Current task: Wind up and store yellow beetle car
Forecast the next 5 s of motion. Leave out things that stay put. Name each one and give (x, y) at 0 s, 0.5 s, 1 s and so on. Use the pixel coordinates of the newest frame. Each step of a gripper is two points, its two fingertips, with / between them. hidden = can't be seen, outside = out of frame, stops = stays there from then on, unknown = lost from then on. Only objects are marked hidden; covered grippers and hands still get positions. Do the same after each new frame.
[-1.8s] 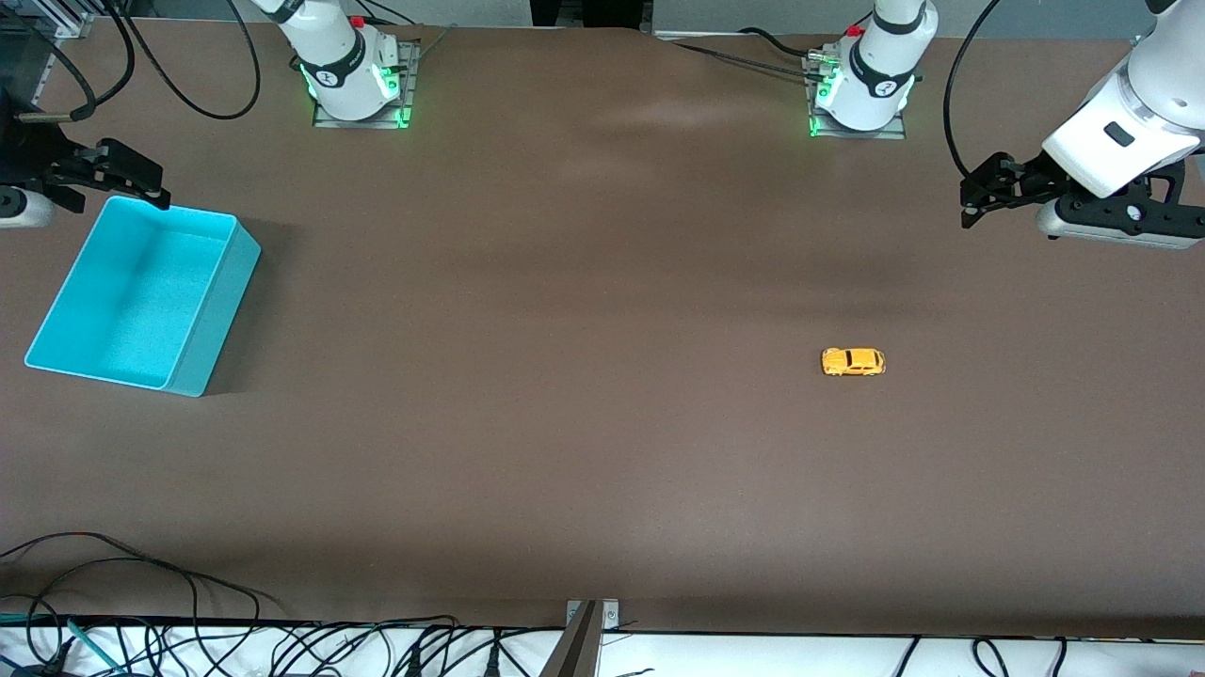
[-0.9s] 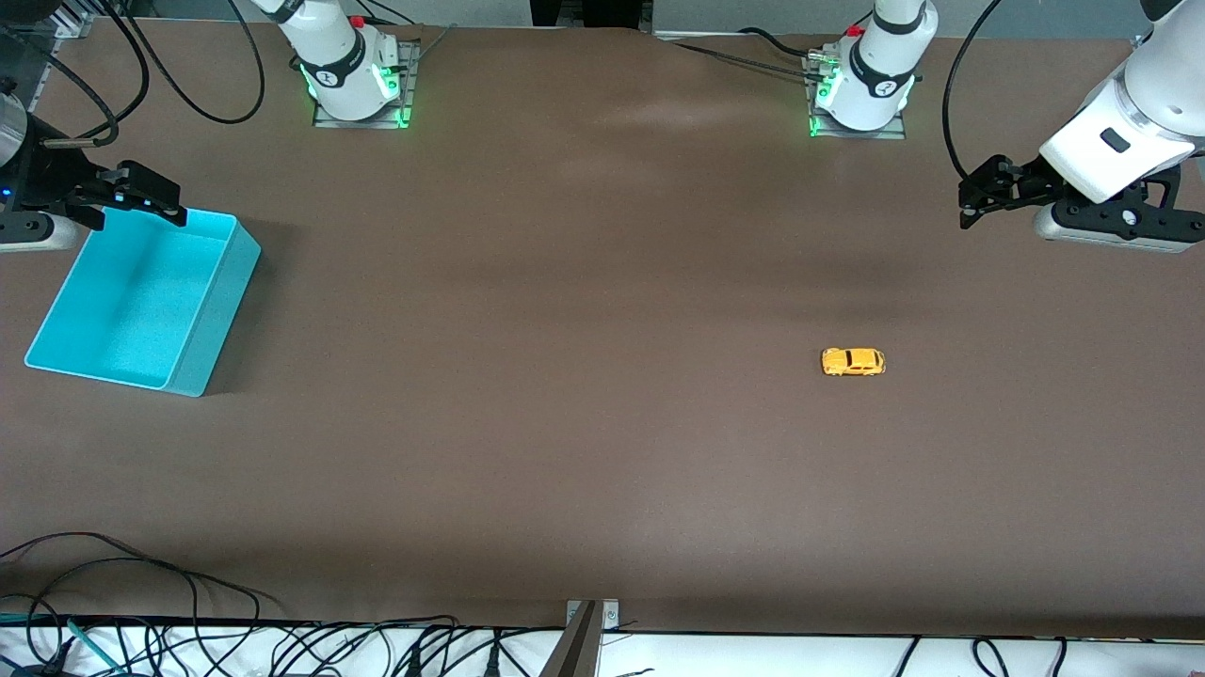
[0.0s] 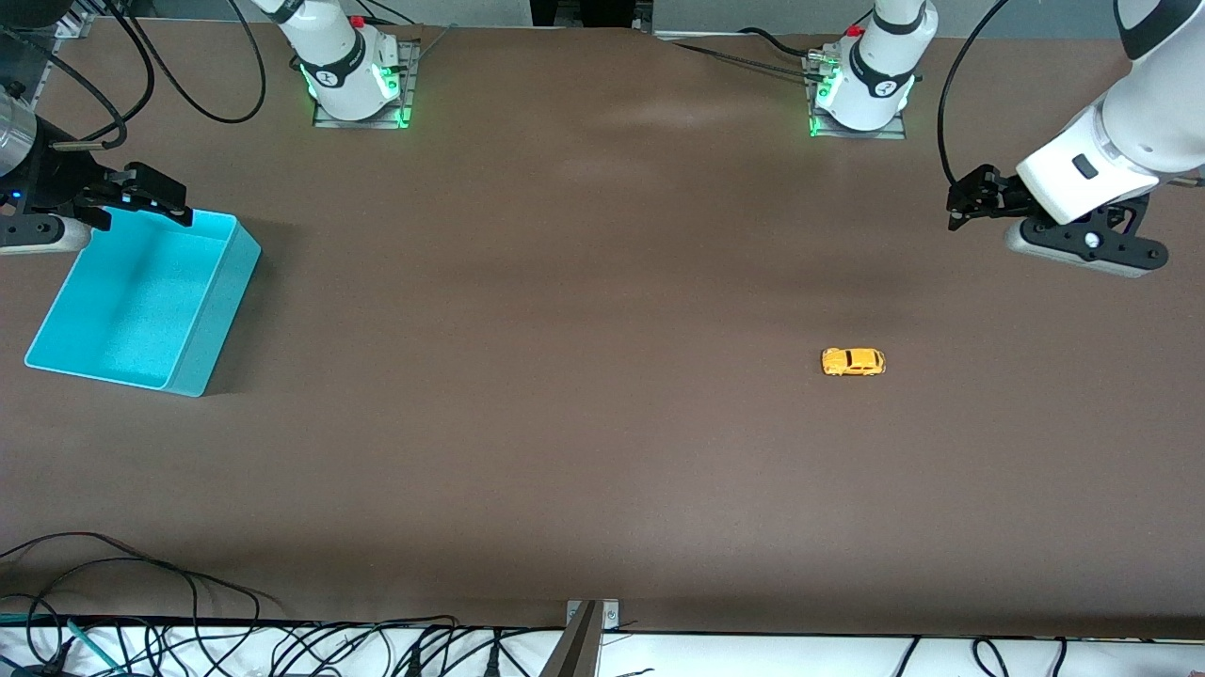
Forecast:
yellow beetle toy car: (853, 361) (853, 361) (853, 361) (853, 361) (853, 361) (854, 361) (855, 361) (866, 362) (884, 363) (909, 364) (933, 365)
robot's left gripper: (956, 223)/(1030, 239) (941, 251)/(1000, 293) (902, 303)/(927, 358) (871, 325)/(882, 376) (861, 336)/(865, 384) (856, 339)/(861, 385) (857, 353)/(857, 375) (863, 354)/(863, 376) (893, 355)/(895, 378) (921, 355)/(924, 378) (940, 356)/(942, 378)

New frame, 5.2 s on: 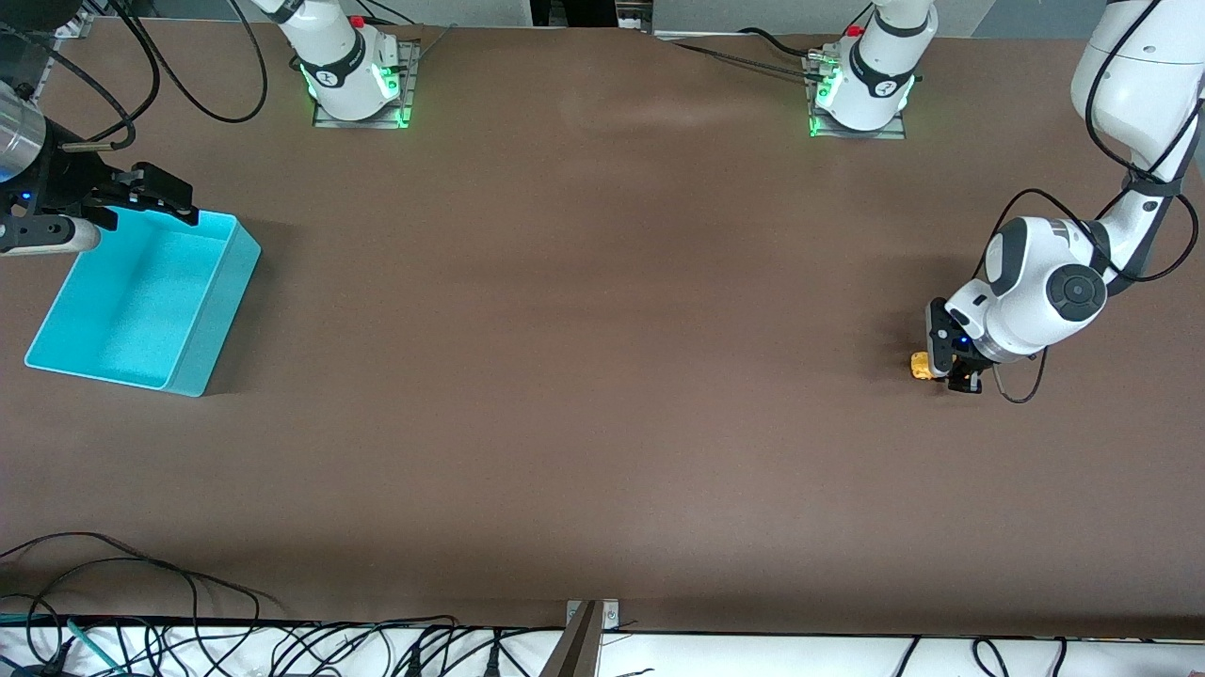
yellow beetle toy car: (941, 365) (956, 367) (971, 368) (981, 369) (988, 369) (992, 370) (970, 369) (840, 362) (576, 351) (345, 347) (279, 348)
robot's left gripper: (944, 356)/(946, 379) (959, 358)/(960, 380) (977, 359)/(979, 381) (984, 359)/(986, 382) (992, 359)/(995, 382) (996, 359)/(999, 382) (1001, 354)/(1006, 387) (1022, 346)/(1029, 395) (1038, 346)/(1046, 397) (1066, 341)/(1075, 398) (1062, 332)/(1077, 390)

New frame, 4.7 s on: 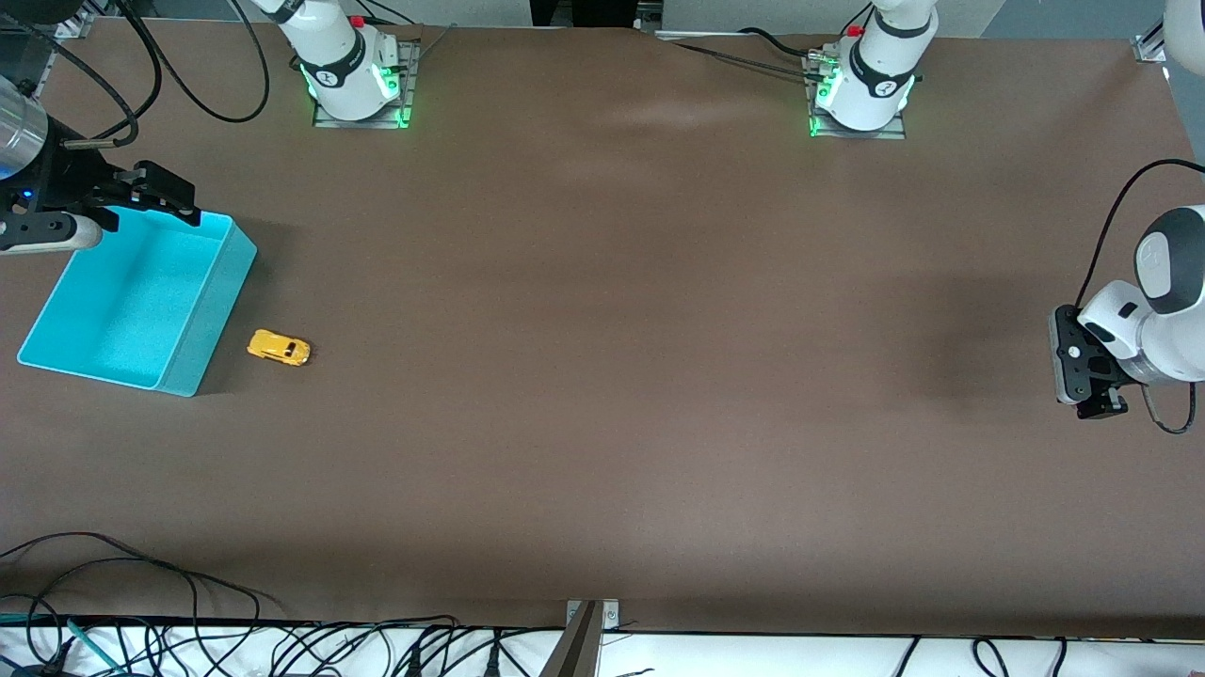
robot's left gripper: (1060, 340)/(1068, 397) (1063, 311)/(1086, 371) (1015, 271)/(1071, 322) (1003, 248)/(1073, 279) (1024, 236)/(1095, 259) (1019, 233)/(1093, 253) (1008, 216)/(1081, 233) stops
robot's right gripper: (119, 224)/(193, 218) (130, 229)/(203, 223) (163, 234)/(235, 224) (201, 271)/(266, 251) (227, 315)/(275, 274) (239, 343)/(270, 294) (249, 362)/(270, 312) (253, 370)/(270, 322) (268, 369)/(284, 324) (274, 363)/(284, 333) (265, 357)/(272, 335)

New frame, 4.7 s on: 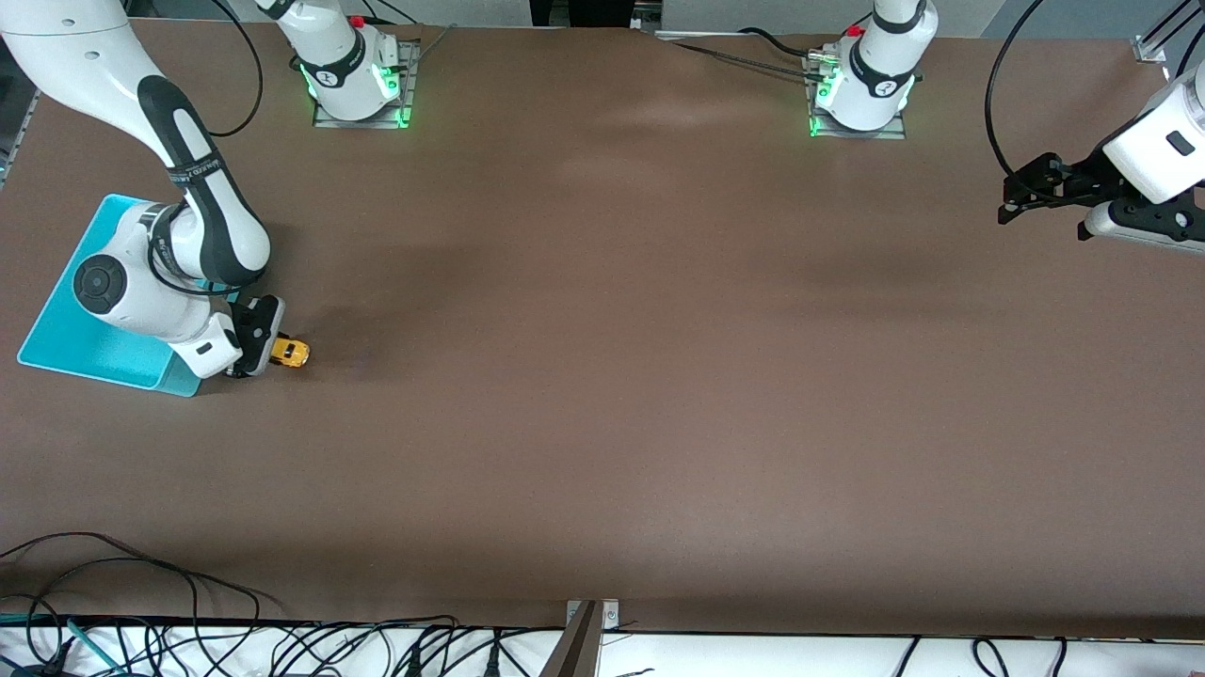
yellow beetle toy car: (279, 350) (263, 333) (229, 305) (157, 268) (124, 252) (138, 251) (152, 250) stops
robot's left gripper: (1004, 217)/(1077, 231) (1001, 215)/(1075, 230) (1004, 225)/(1079, 240) (1004, 224)/(1079, 240) (1004, 224)/(1078, 239) (1003, 224)/(1078, 239) (1010, 227)/(1084, 240) (1039, 232)/(1110, 240) stops
robot's right gripper: (273, 360)/(281, 338) (257, 351)/(265, 328) (227, 319)/(233, 294) (139, 279)/(140, 253) (115, 260)/(113, 235) (140, 257)/(139, 234) (154, 259)/(153, 238) (152, 265)/(150, 238) (135, 282)/(132, 237) (135, 300)/(145, 249) (152, 312)/(191, 263)

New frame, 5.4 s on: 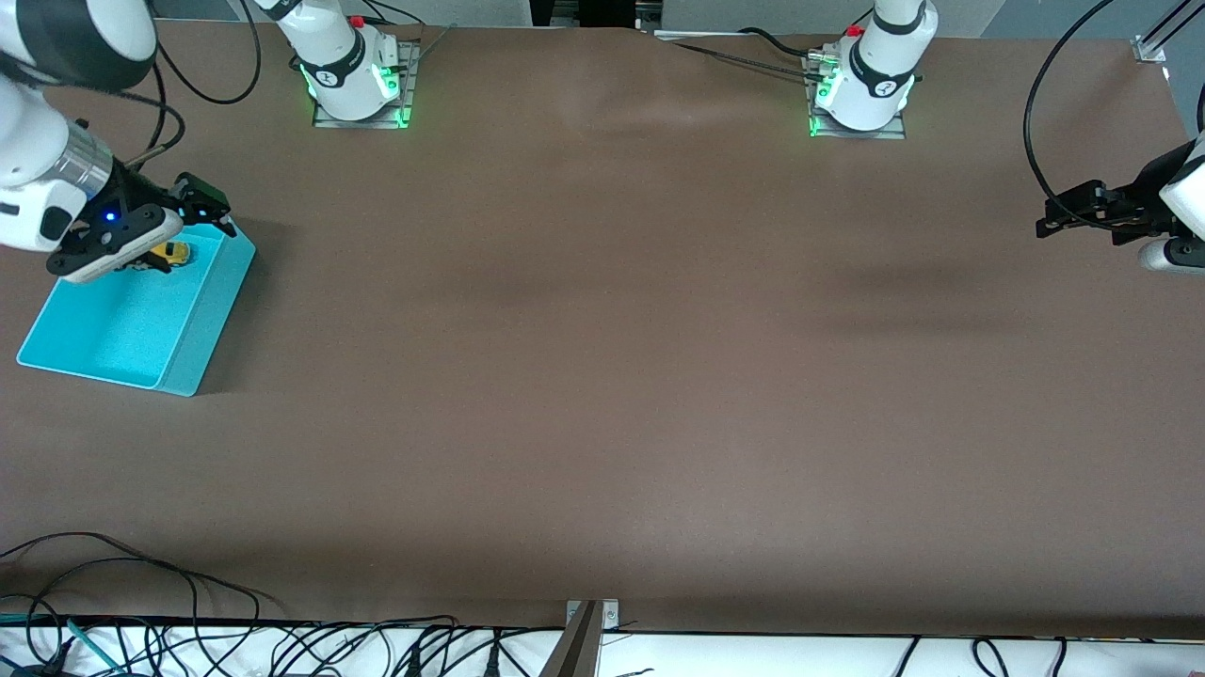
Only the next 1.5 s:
robot's left gripper: (1042, 229)/(1112, 236) (1029, 230)/(1100, 239) (963, 227)/(1040, 237) (970, 229)/(1048, 237)
robot's right gripper: (169, 265)/(228, 232) (179, 236)/(249, 218) (140, 261)/(214, 250) (133, 246)/(208, 239)

